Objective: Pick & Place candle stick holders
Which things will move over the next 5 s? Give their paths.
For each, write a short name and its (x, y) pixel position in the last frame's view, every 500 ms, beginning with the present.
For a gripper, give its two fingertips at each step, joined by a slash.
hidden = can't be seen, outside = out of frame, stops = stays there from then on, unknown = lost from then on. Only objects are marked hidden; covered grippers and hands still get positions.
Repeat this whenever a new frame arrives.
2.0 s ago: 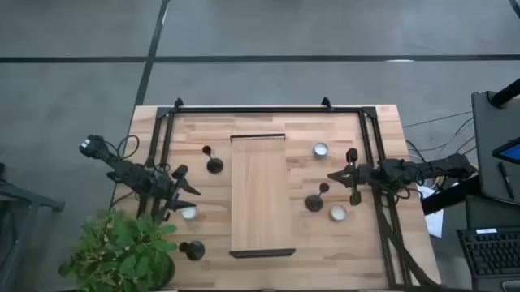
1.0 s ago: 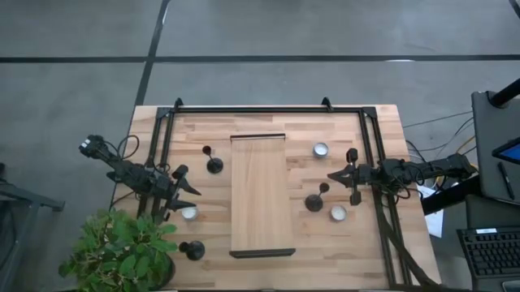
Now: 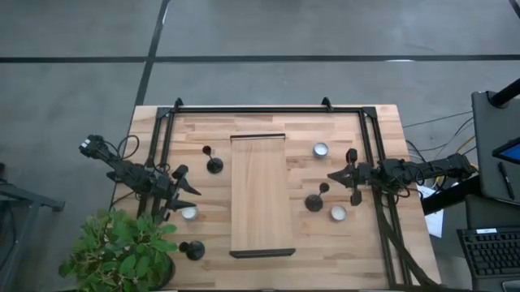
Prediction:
tall black candlestick holder: (316, 198) (316, 198) (316, 198) (316, 198) (316, 198) (316, 198) (316, 198) (316, 199) (315, 194) (312, 178) (296, 158)
robot's right gripper: (328, 176)/(328, 176) (328, 176)/(328, 176) (325, 192)/(325, 191) (324, 198)/(322, 192) (323, 195)/(321, 188) (323, 197)/(321, 191) (320, 197)/(318, 191) (319, 195)/(319, 193) (320, 190)/(320, 190) (314, 171)/(314, 170) (295, 151)/(295, 150)

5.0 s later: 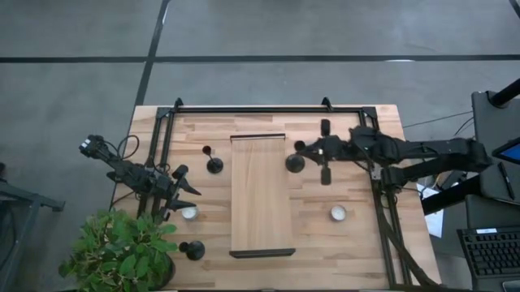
tall black candlestick holder: (296, 158) (280, 142) (277, 138) stops
robot's right gripper: (295, 151)/(295, 150) (279, 132)/(279, 132) (276, 128)/(276, 128) (276, 127)/(276, 127) (276, 127)/(276, 125) (277, 134)/(277, 126) (285, 140)/(284, 131) (302, 152)/(302, 146) (318, 167)/(318, 167) (327, 172)/(327, 172) (326, 175)/(326, 175)

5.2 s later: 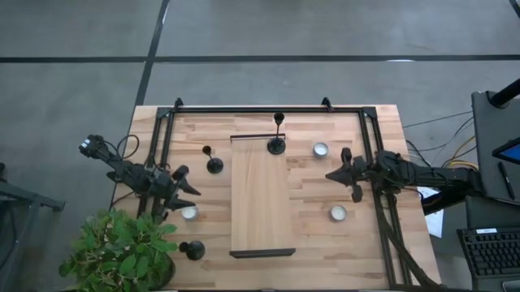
robot's left gripper: (199, 195)/(195, 204) (200, 194)/(196, 204) (191, 182)/(186, 193) (200, 172)/(200, 180) (198, 164)/(200, 169) (198, 160)/(201, 165) (198, 160)/(202, 164) (198, 160)/(201, 165) (200, 158)/(204, 162) (203, 154)/(208, 158) (206, 152)/(210, 156)

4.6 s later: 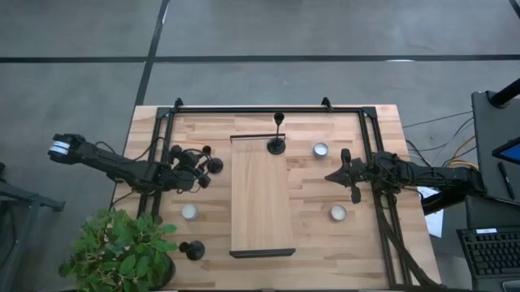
medium black candlestick holder: (213, 161) (214, 160) (213, 161) (212, 160) (214, 160) (217, 158) (220, 155) (224, 155) (230, 154) (239, 147) (246, 142)
robot's left gripper: (205, 154)/(209, 158) (207, 152)/(212, 156) (208, 150)/(212, 154) (209, 150)/(212, 153) (210, 151)/(211, 152) (217, 149)/(218, 150) (221, 146)/(221, 146) (222, 142)/(222, 143) (225, 144)/(225, 145) (236, 137)/(236, 137) (248, 128)/(249, 129)

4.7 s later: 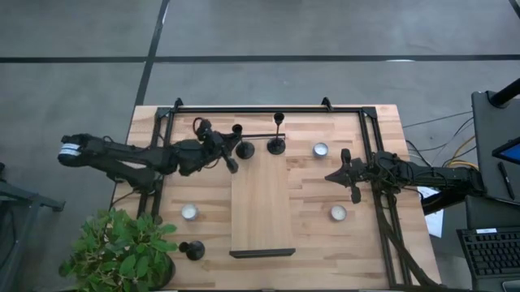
medium black candlestick holder: (243, 144) (248, 142) (252, 140) (255, 139) stops
robot's left gripper: (240, 132)/(241, 133) (251, 129)/(252, 130) (254, 128)/(255, 129) (254, 127)/(255, 128) (254, 127)/(255, 128) (255, 127)/(256, 130) (255, 130)/(257, 133) (251, 133)/(256, 140) (241, 150)/(245, 159) (234, 172)/(236, 181) (222, 203)/(222, 212)

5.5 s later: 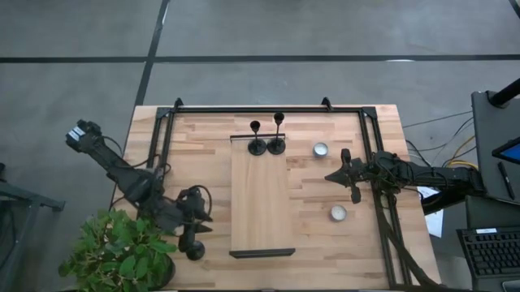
robot's left gripper: (212, 221)/(212, 230) (207, 225)/(208, 232) (211, 206)/(212, 215) (206, 207)/(204, 217) (187, 205)/(182, 214) (185, 206)/(180, 214) (183, 219)/(179, 226) (184, 233)/(180, 239) (190, 245)/(185, 252) (194, 250)/(189, 257) (196, 250)/(196, 251)

